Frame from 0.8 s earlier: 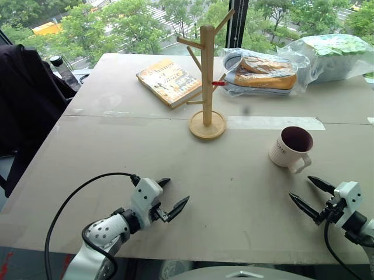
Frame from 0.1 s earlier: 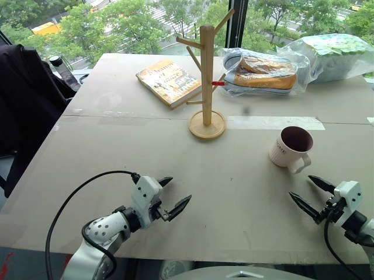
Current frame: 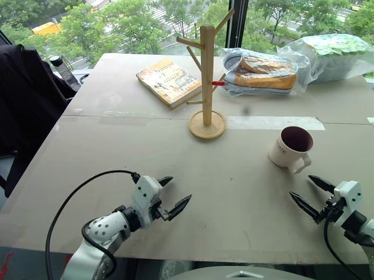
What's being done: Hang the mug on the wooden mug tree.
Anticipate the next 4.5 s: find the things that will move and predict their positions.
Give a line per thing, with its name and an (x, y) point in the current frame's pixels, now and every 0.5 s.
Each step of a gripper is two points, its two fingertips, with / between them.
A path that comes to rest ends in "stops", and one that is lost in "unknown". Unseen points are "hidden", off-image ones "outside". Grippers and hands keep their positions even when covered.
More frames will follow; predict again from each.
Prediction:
pale pink mug with dark interior: (290, 149) (290, 149) (287, 154) (281, 162) (275, 154) (254, 127) (234, 108) (218, 98) (217, 105) (215, 106)
left gripper: (173, 177)/(192, 195) (193, 160)/(208, 185) (203, 157)/(217, 187) (209, 164)/(221, 197) (203, 159)/(217, 190) (192, 139)/(210, 165) (176, 124)/(199, 143) (164, 118)/(190, 132) (162, 118)/(188, 132) (164, 150)/(186, 164)
right gripper: (289, 191)/(309, 176) (289, 173)/(314, 168) (291, 167)/(310, 165) (294, 169)/(299, 166) (290, 156)/(294, 152) (271, 119)/(275, 115) (248, 91)/(251, 87) (227, 78)/(230, 73) (224, 91)/(234, 55) (262, 125)/(282, 103)

